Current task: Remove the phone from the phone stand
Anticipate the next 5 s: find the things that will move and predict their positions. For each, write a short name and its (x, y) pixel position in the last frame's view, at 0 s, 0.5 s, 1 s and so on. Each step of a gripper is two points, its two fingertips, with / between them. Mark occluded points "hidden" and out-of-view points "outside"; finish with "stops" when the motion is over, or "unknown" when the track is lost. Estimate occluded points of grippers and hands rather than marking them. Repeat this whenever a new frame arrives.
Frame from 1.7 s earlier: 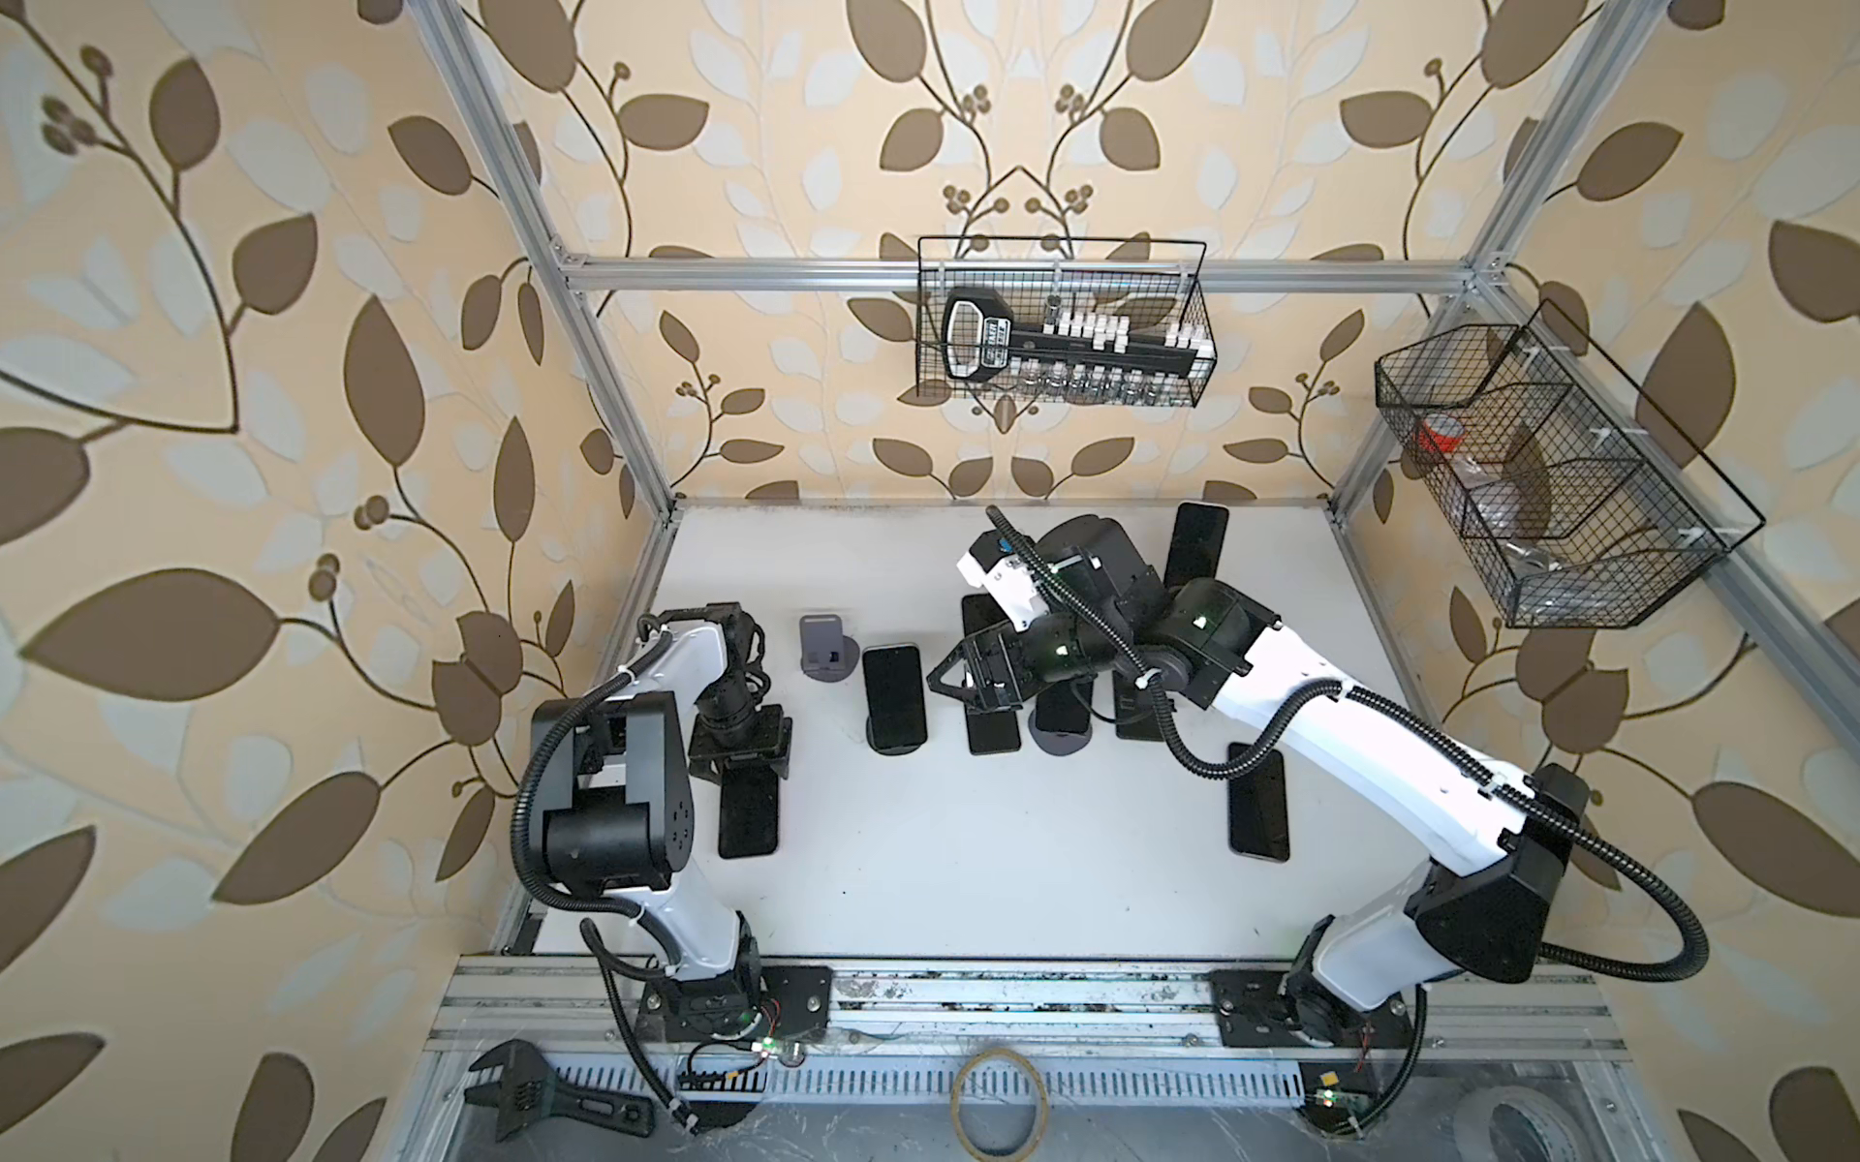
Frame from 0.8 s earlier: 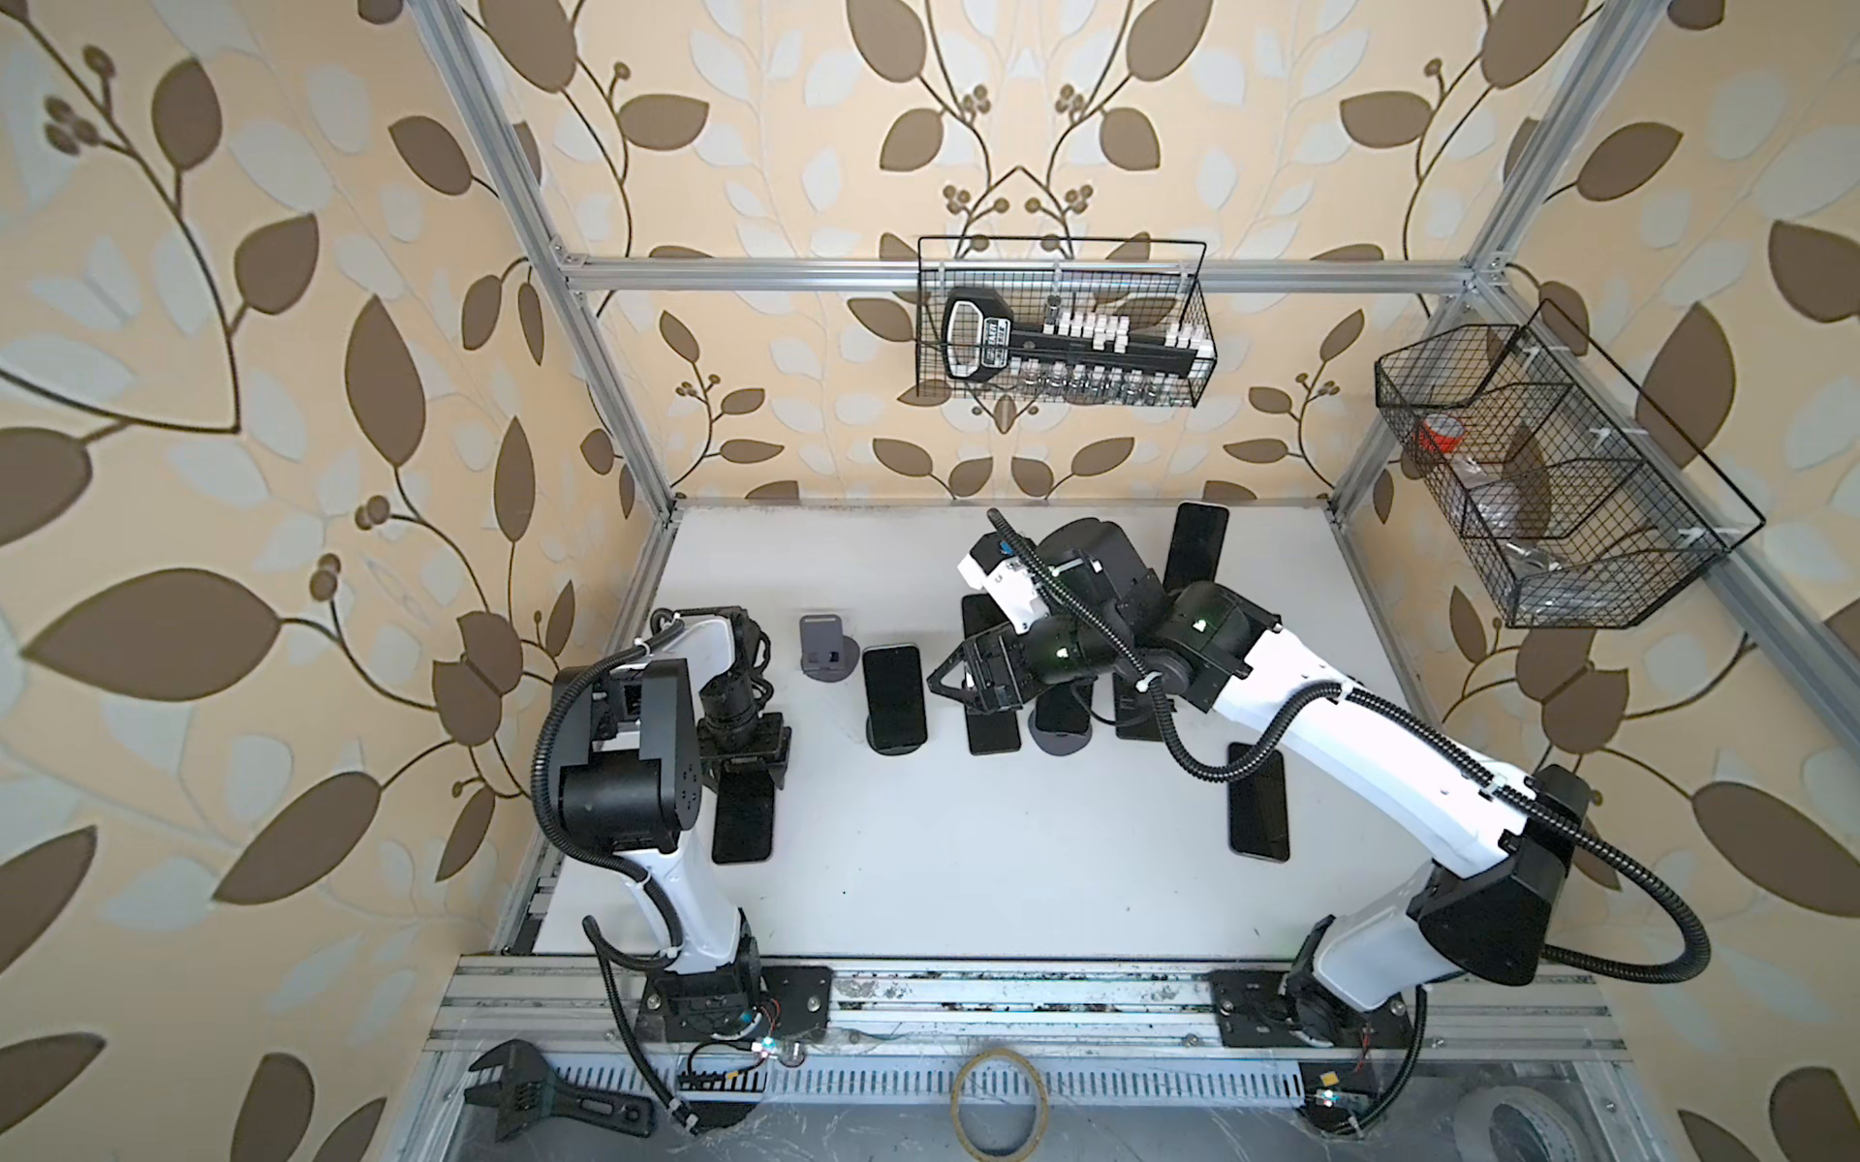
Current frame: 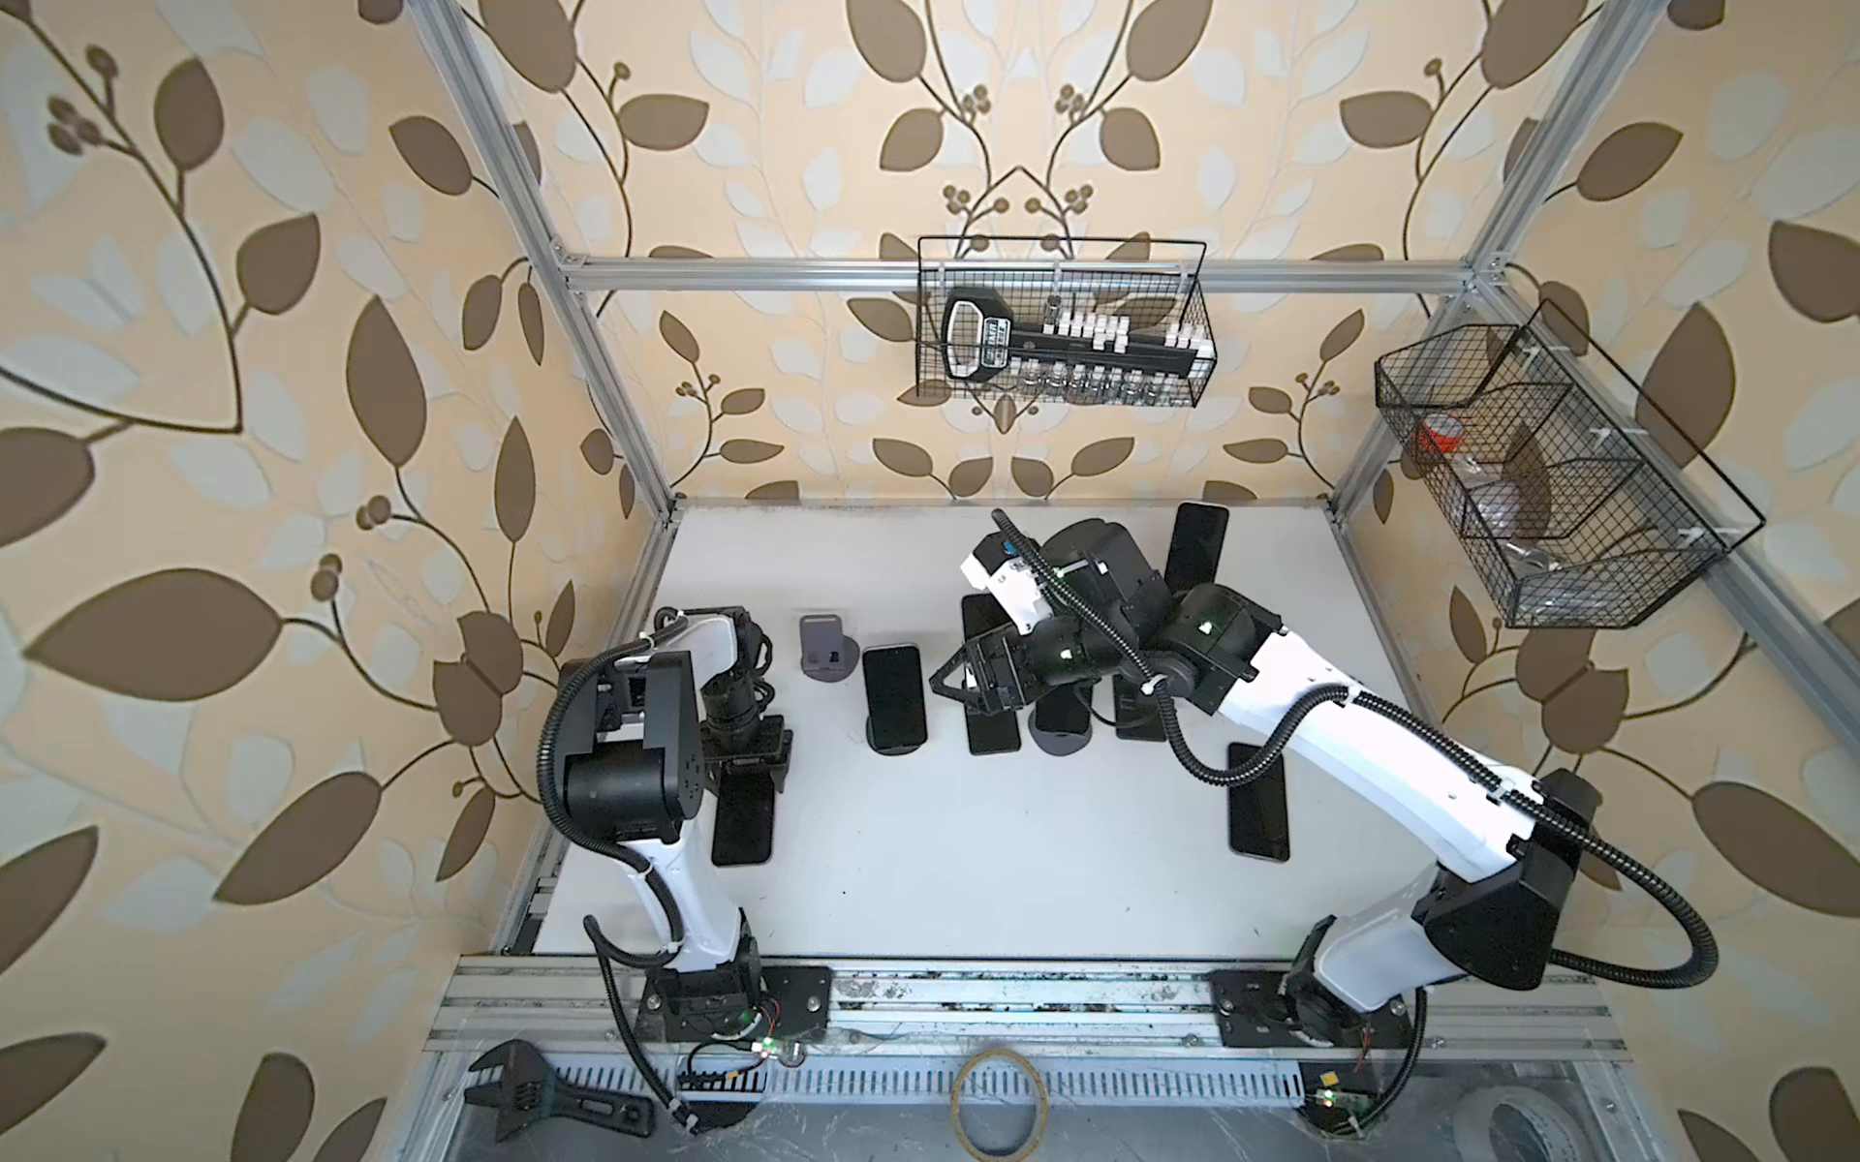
robot's left gripper: (723, 795)/(780, 791) (714, 788)/(778, 783) (704, 755)/(771, 750) (697, 718)/(767, 708) (721, 712)/(787, 694) (759, 696)/(824, 677) (723, 707)/(803, 693) (710, 738)/(797, 731) (702, 741)/(793, 738) (710, 733)/(801, 746) (718, 730)/(807, 746)
robot's right gripper: (933, 684)/(980, 662) (933, 684)/(980, 662) (908, 716)/(958, 690) (905, 711)/(959, 688) (898, 700)/(958, 684) (887, 664)/(950, 650) (872, 643)/(936, 636) (876, 642)/(943, 633) (853, 681)/(922, 667) (843, 656)/(915, 646) (861, 661)/(933, 652)

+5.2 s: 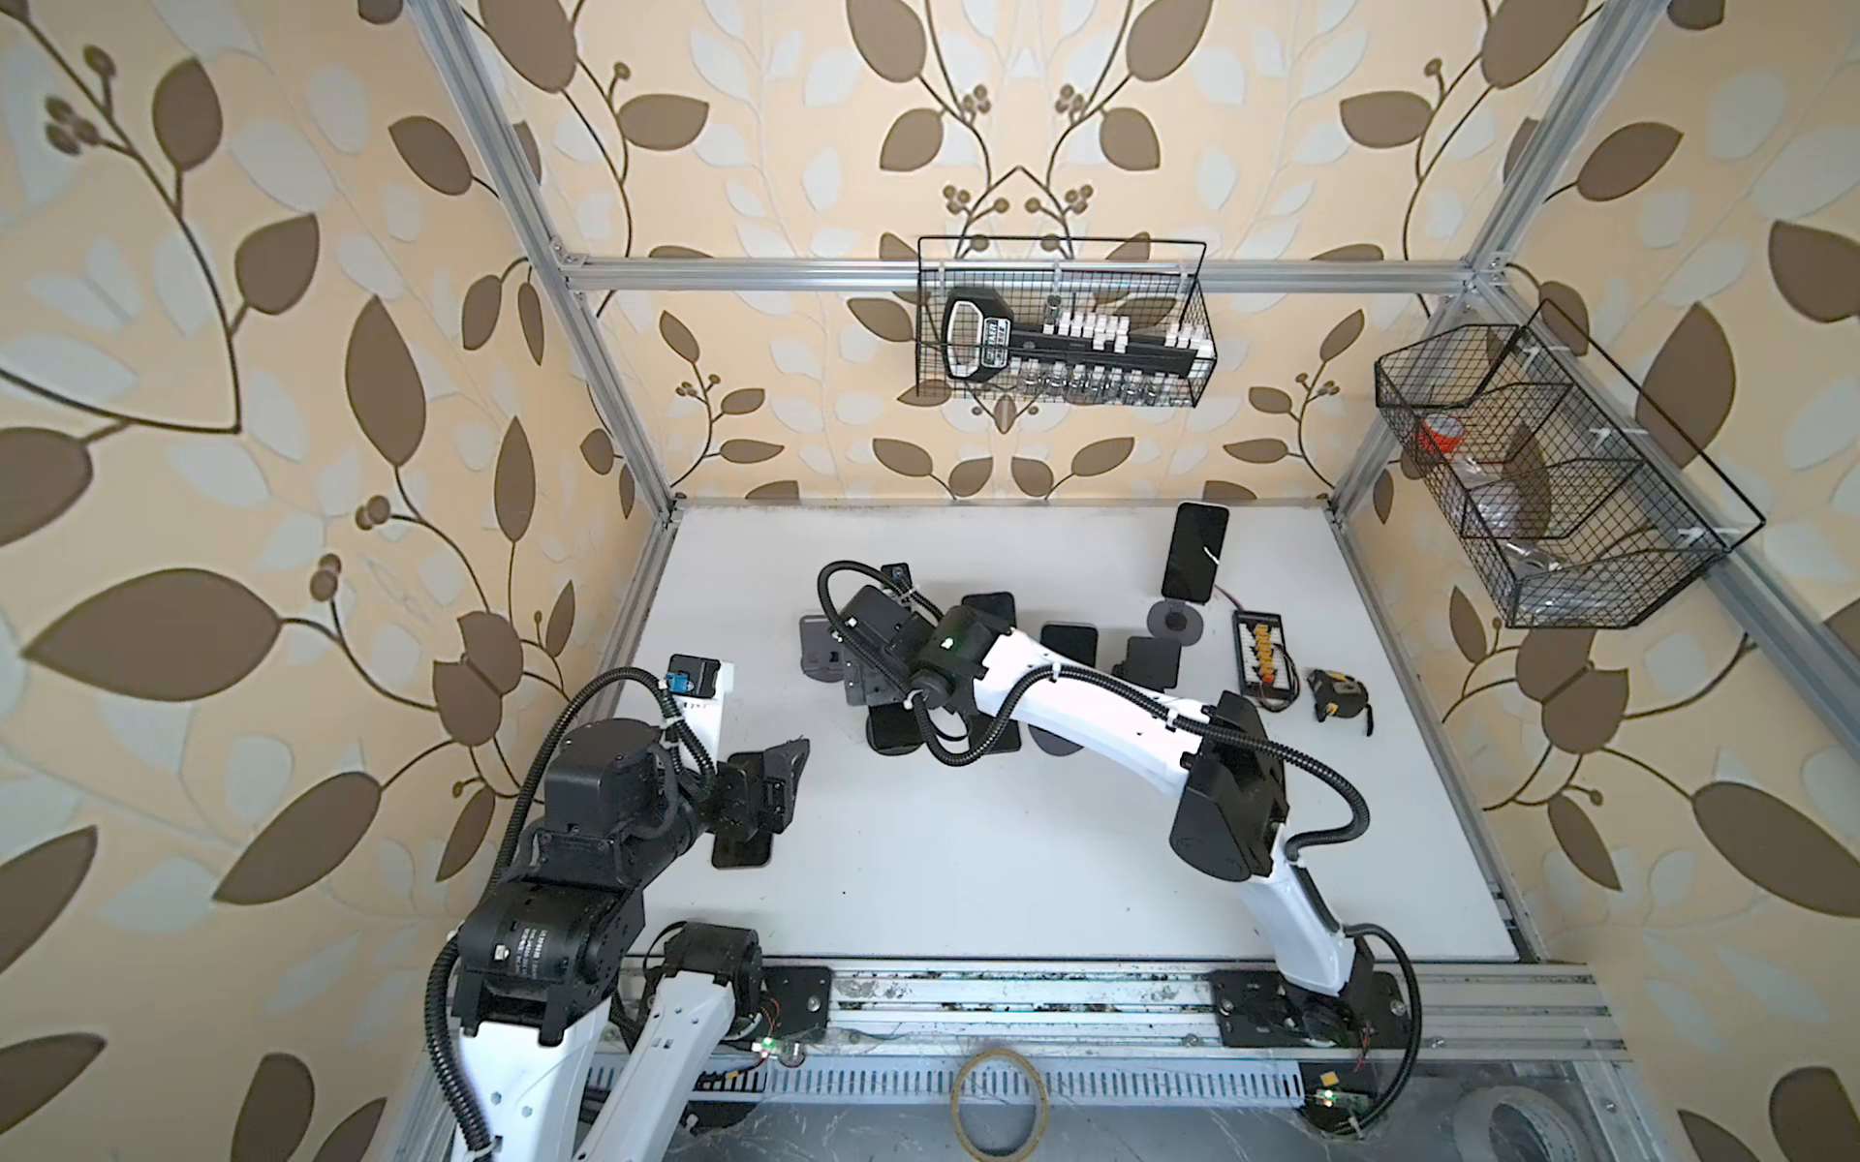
black smartphone: (895, 697) (895, 697) (895, 697) (895, 697) (895, 697) (895, 697) (893, 694) (889, 685) (889, 680) (906, 710) (918, 744)
robot's right gripper: (861, 670)/(934, 660) (859, 672)/(931, 663) (863, 673)/(932, 665) (866, 672)/(930, 666) (868, 671)/(926, 667) (868, 673)/(922, 668) (863, 672)/(917, 665) (857, 660)/(913, 652) (859, 657)/(915, 648) (877, 684)/(934, 674) (887, 718)/(944, 708)

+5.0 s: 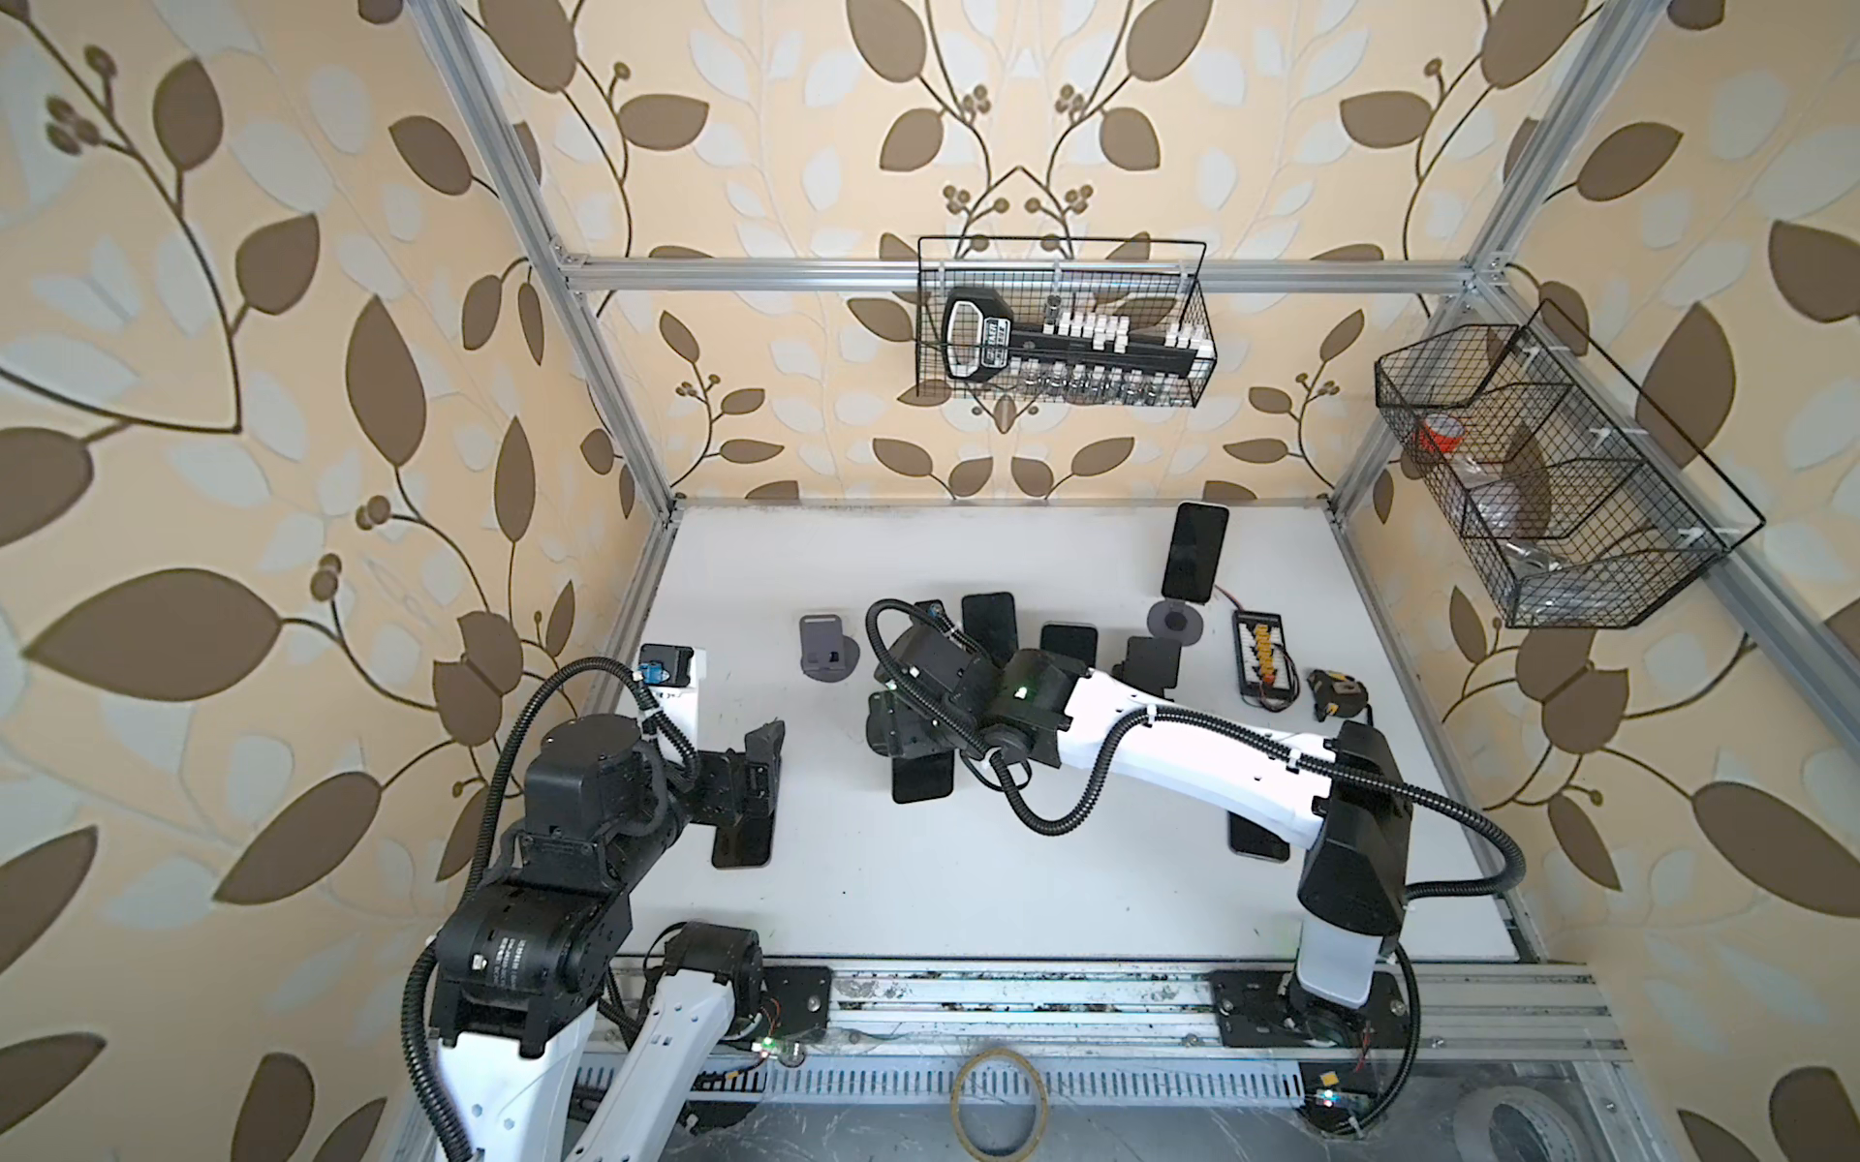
black smartphone: (918, 747) (933, 776) (916, 812) (885, 829) (867, 837) (869, 851) (883, 857) (889, 857) (884, 845) (879, 833) (864, 833)
robot's right gripper: (888, 719)/(945, 709) (902, 748)/(959, 739) (883, 782)/(939, 771) (852, 802)/(908, 791) (827, 809)/(881, 794) (836, 825)/(889, 807) (849, 833)/(901, 815) (855, 833)/(906, 814) (859, 829)/(910, 811) (850, 810)/(902, 801) (828, 805)/(881, 802)

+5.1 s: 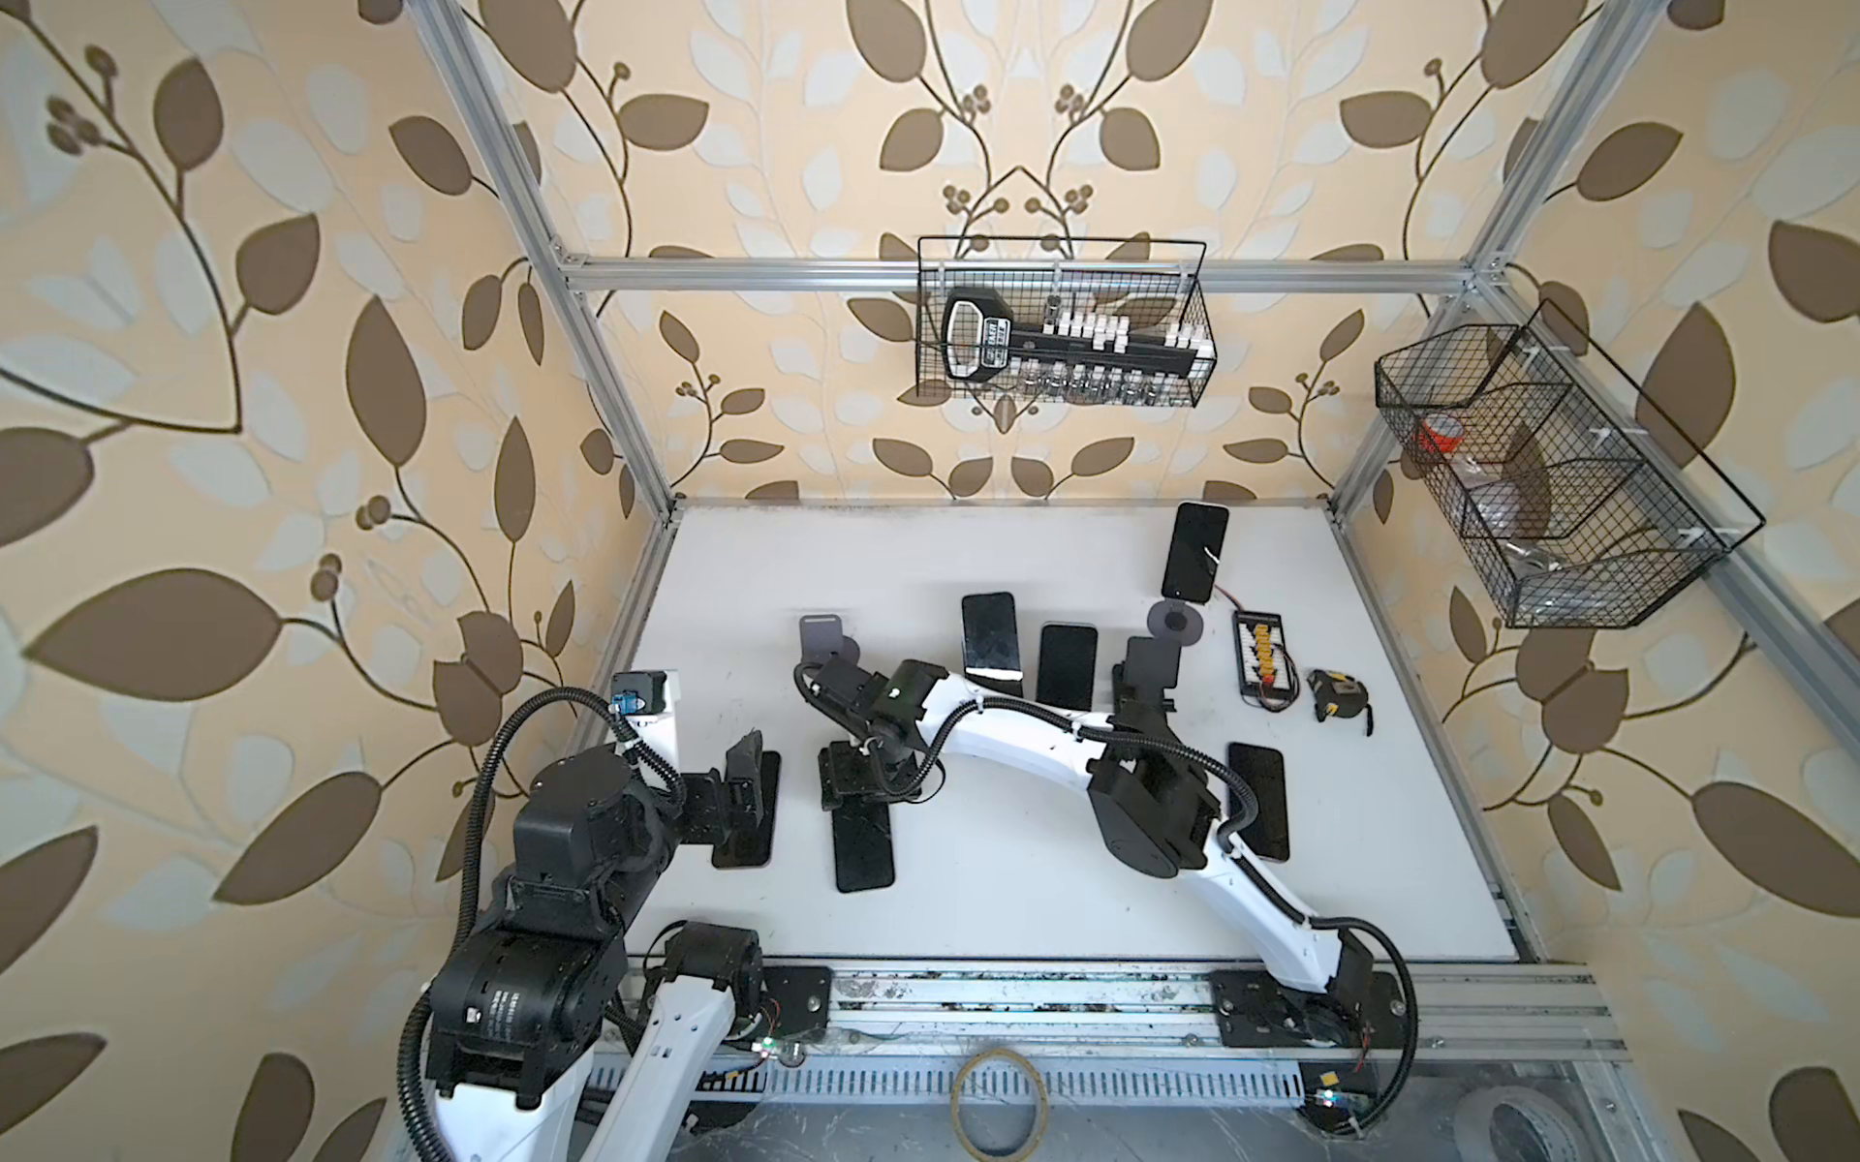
robot's left gripper: (659, 736)/(760, 737) (655, 738)/(757, 738) (662, 726)/(762, 727) (662, 708)/(762, 709) (649, 658)/(755, 661) (645, 631)/(747, 619) (729, 589)/(804, 567) (819, 566)/(891, 554) (902, 578)/(974, 578) (946, 595)/(1019, 601) (959, 599)/(1038, 608)
robot's right gripper: (828, 805)/(881, 802) (825, 805)/(882, 802) (823, 803)/(883, 800) (833, 789)/(893, 784) (798, 755)/(855, 749) (828, 698)/(881, 685) (936, 631)/(988, 623) (1002, 599)/(1057, 597) (1032, 607)/(1087, 606) (1060, 609)/(1114, 610) (1088, 599)/(1143, 604)

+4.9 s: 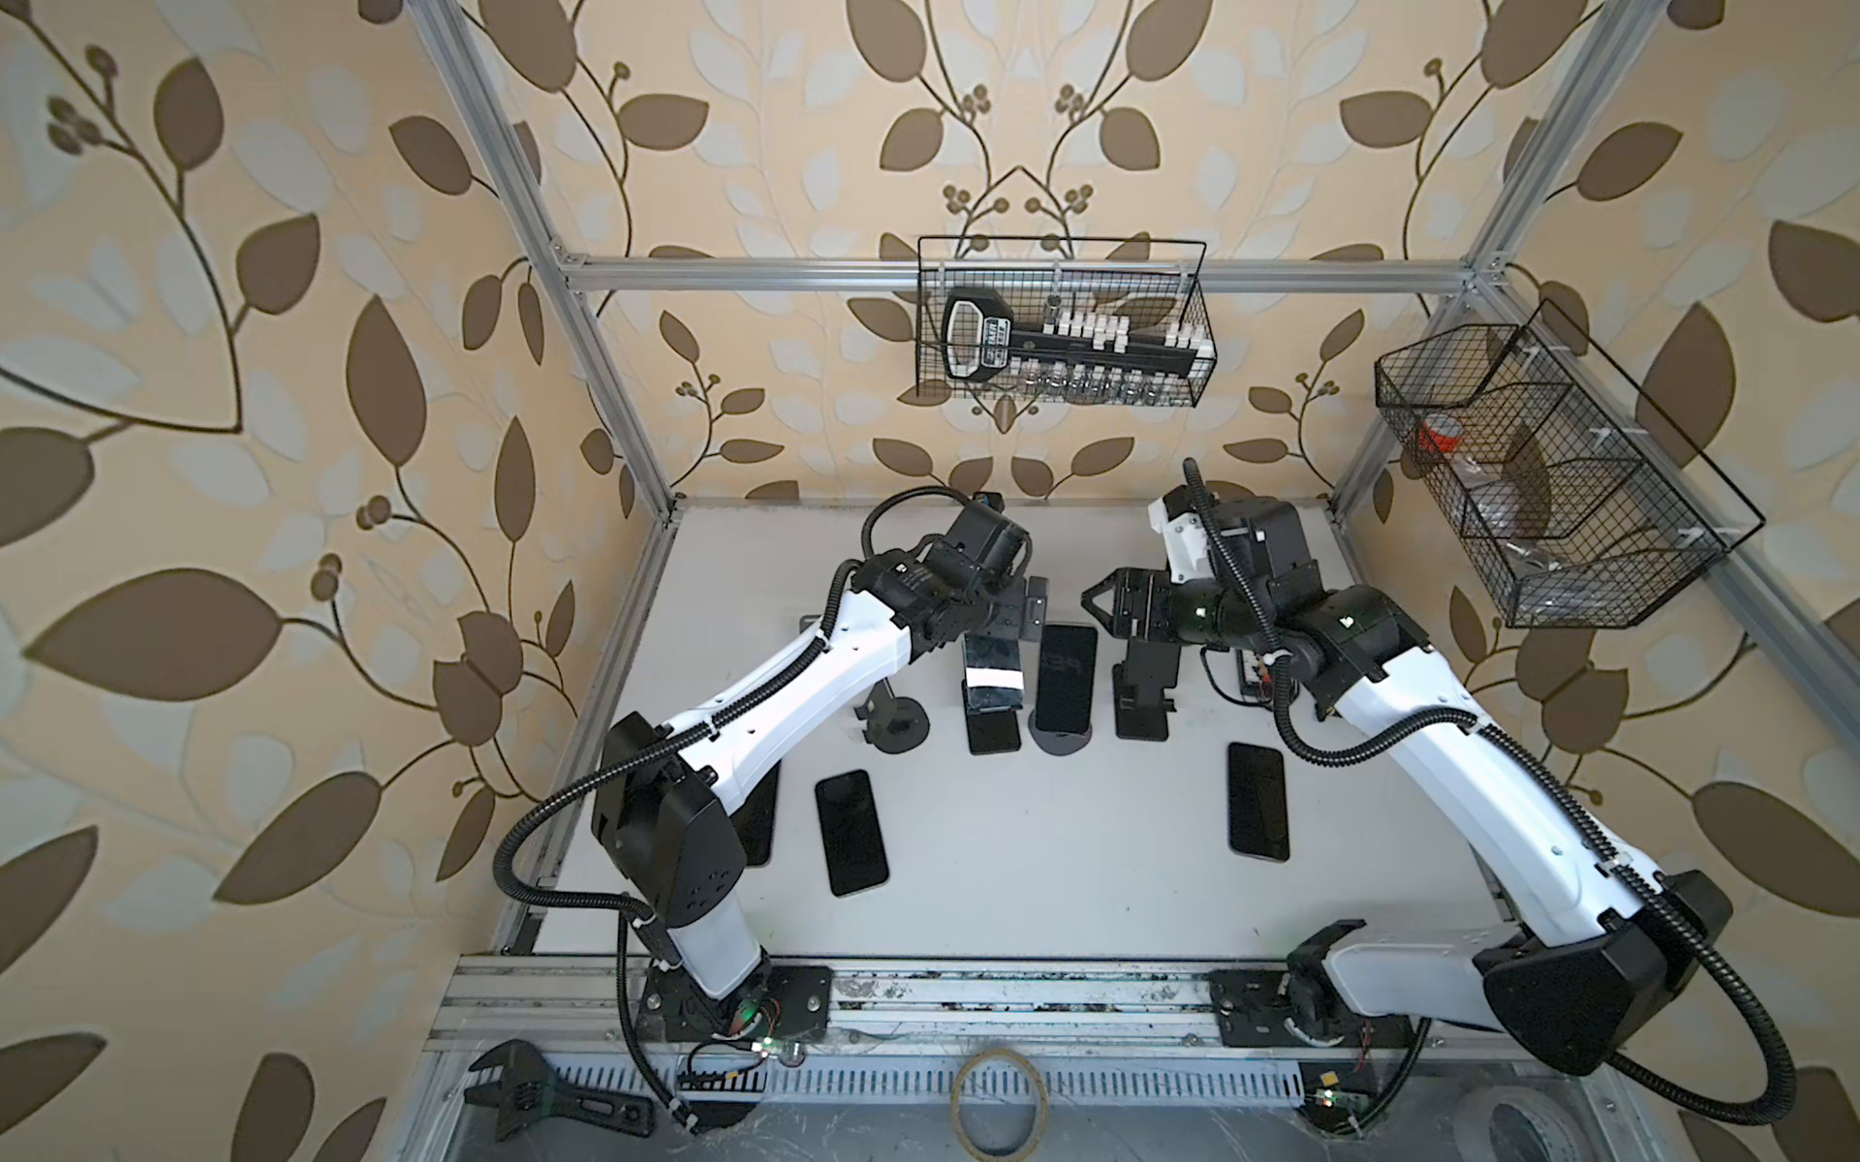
robot's right gripper: (1084, 600)/(1139, 604) (1100, 616)/(1154, 626) (1129, 649)/(1184, 661) stops

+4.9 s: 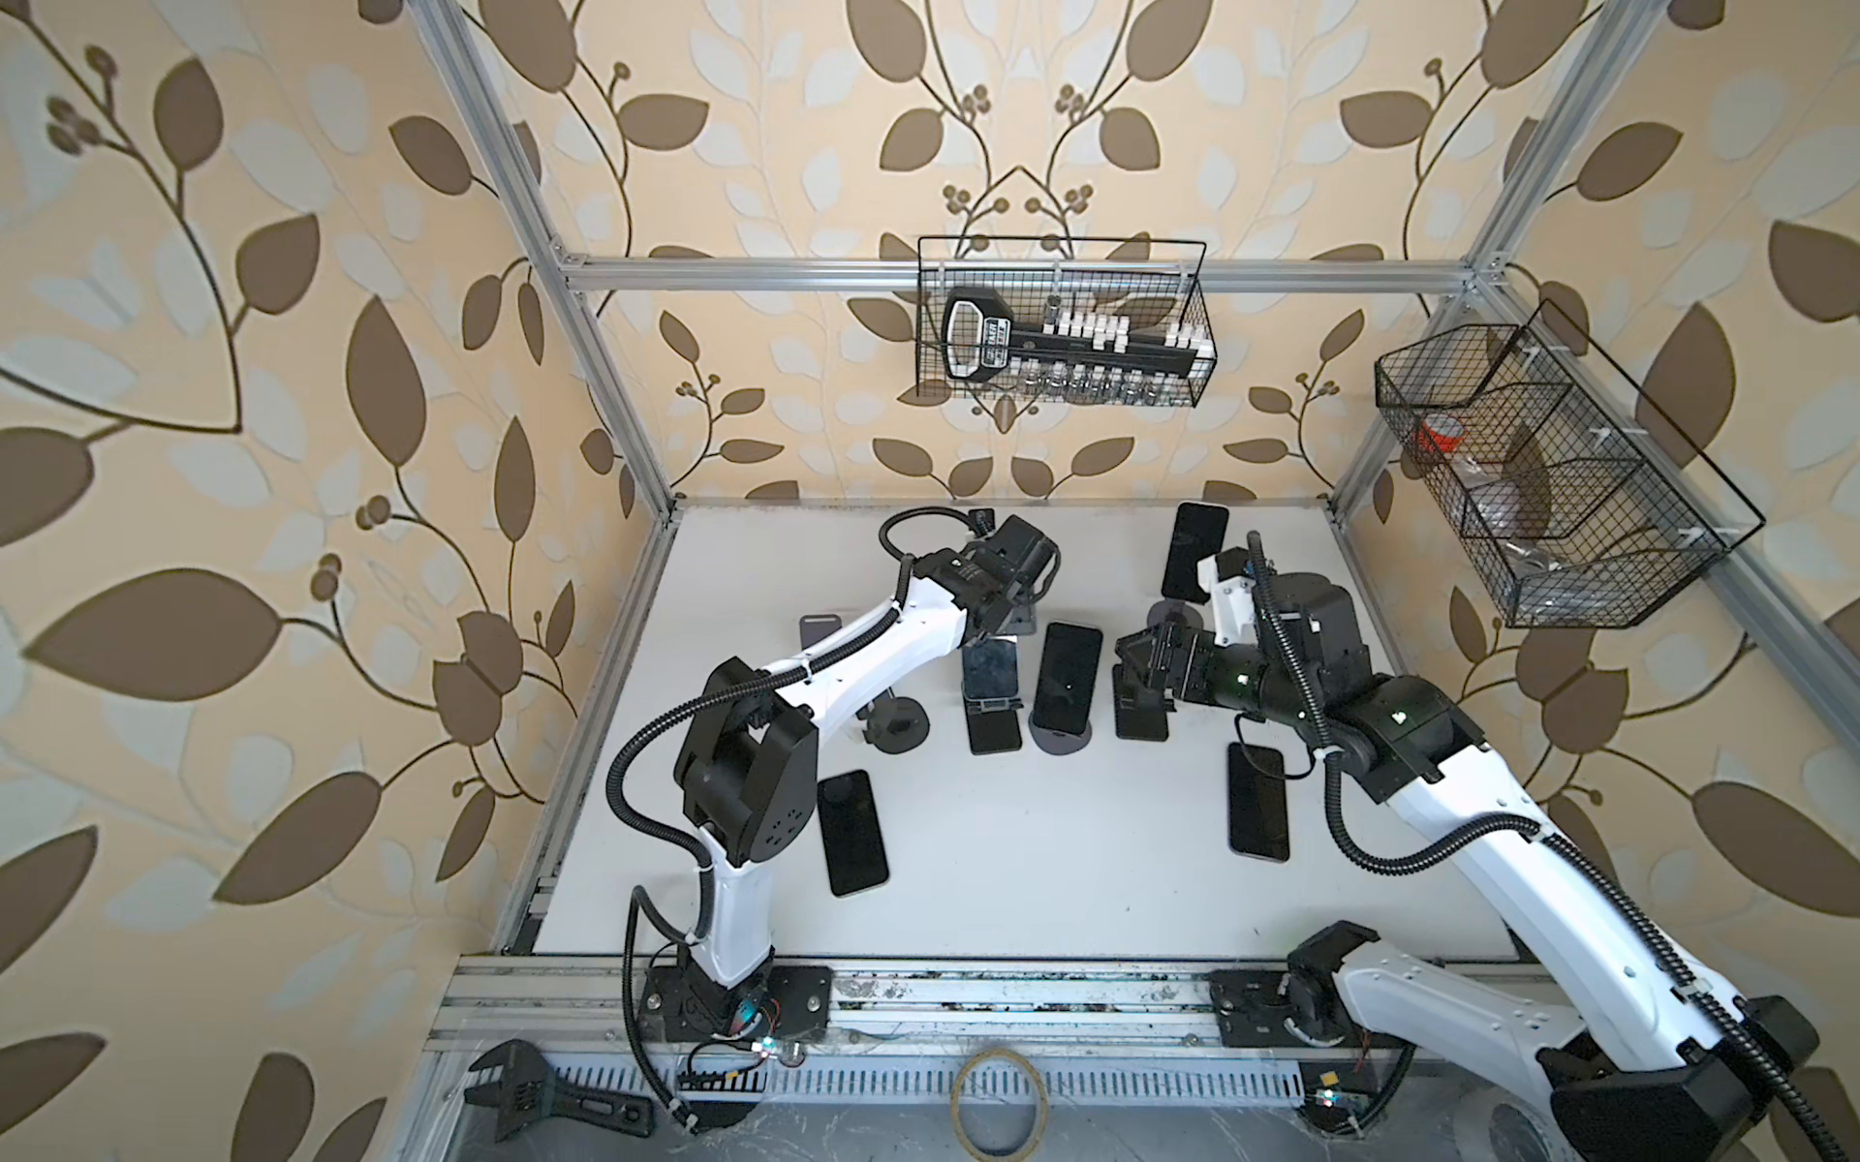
glossy dark smartphone: (988, 642) (982, 633) (977, 636) (970, 634) (954, 643) (937, 673) (930, 712) (924, 759) (923, 798) (929, 819) (933, 828)
robot's left gripper: (960, 610)/(1015, 607) (955, 600)/(1011, 596) (947, 606)/(1003, 602) (944, 593)/(1002, 588) (922, 605)/(981, 598) (908, 631)/(968, 623) (899, 672)/(958, 662) (895, 718)/(952, 705) (893, 767)/(949, 753) (900, 782)/(956, 768) (904, 796)/(959, 783)
robot's right gripper: (1118, 647)/(1173, 658) (1118, 646)/(1172, 658) (1112, 647)/(1163, 662) (1104, 648)/(1154, 667) (1103, 646)/(1152, 666) (1067, 662)/(1116, 678) (1040, 674)/(1090, 686) (1030, 684)/(1081, 695) (1025, 691)/(1076, 701) stops

